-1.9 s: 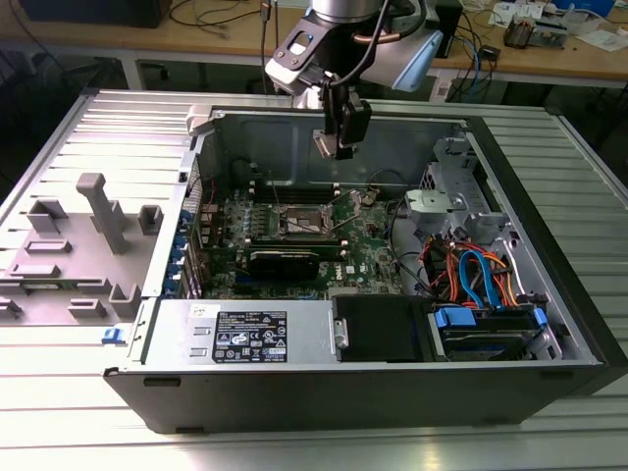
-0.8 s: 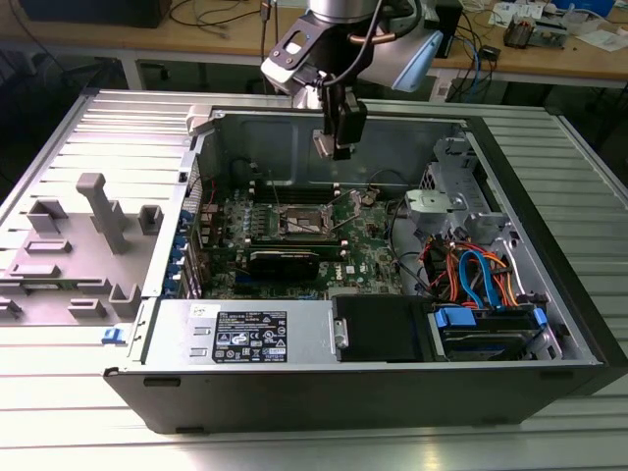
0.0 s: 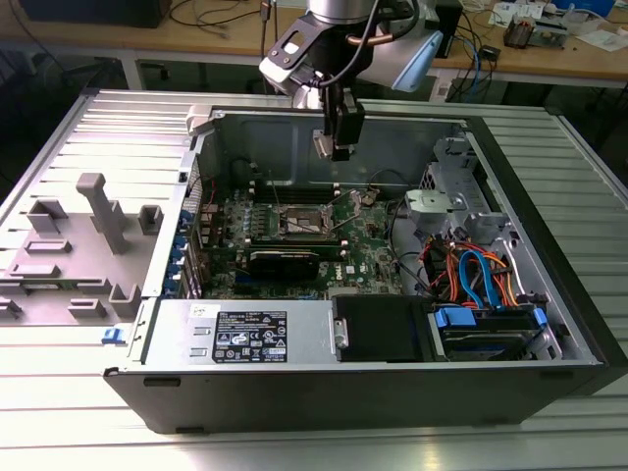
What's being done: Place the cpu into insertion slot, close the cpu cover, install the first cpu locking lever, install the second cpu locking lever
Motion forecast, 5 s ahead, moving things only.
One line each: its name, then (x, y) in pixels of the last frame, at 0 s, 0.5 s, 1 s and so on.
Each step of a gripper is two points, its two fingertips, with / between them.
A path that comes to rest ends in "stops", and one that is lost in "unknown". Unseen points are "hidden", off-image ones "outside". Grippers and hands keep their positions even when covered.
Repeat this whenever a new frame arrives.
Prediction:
silver CPU chip: (335, 143) (335, 143) (334, 143) (334, 143) (334, 143) (330, 145) (327, 147) (326, 148) stops
gripper: (339, 158)/(332, 138) (338, 158)/(331, 138) (338, 158)/(331, 138) (337, 158)/(330, 138) (337, 158)/(330, 138) (334, 158)/(327, 138) (331, 160)/(325, 140) (329, 162)/(325, 142) stops

